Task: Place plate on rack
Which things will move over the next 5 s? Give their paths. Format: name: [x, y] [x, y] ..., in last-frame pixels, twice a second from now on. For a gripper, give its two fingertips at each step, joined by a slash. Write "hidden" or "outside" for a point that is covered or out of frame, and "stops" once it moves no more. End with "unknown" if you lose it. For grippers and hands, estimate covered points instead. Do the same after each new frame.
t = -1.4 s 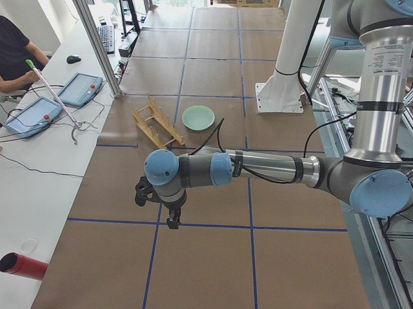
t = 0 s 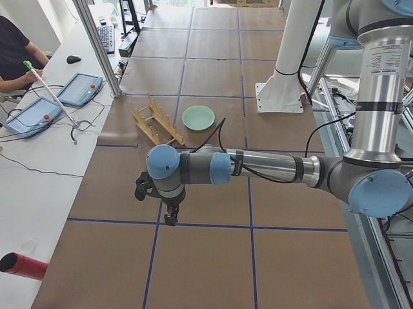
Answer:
light green plate: [198, 118] [198, 118] [198, 118] [198, 118] [198, 118] [198, 118] [197, 116] [195, 114] [185, 94] [168, 72] [147, 72]
robot's left gripper: [175, 220]/[181, 197] [172, 170]/[176, 151] [181, 122]/[182, 107] [198, 109]/[198, 97] [201, 111]/[202, 102] [199, 112]/[201, 105] [198, 112]/[198, 107] [197, 108]/[197, 108] [185, 80]/[185, 79] [165, 53]/[165, 52] [141, 55]/[140, 54]

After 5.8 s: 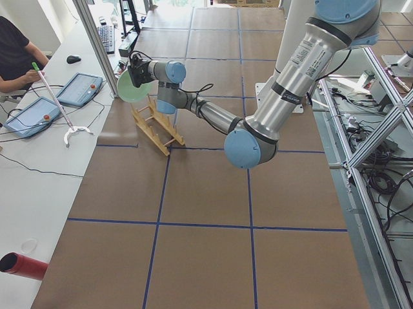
light green plate: [134, 85] [137, 91] [140, 96] [141, 99] stops
robot's left gripper: [131, 69]/[130, 68] [133, 75]/[133, 74] [136, 80]/[136, 80] [140, 85]/[139, 85] [140, 88]/[140, 87] [140, 90]/[135, 75] [135, 98]/[131, 79] [145, 149]/[147, 130] [144, 201]/[153, 181] [161, 236]/[168, 212] [177, 232]/[180, 206]

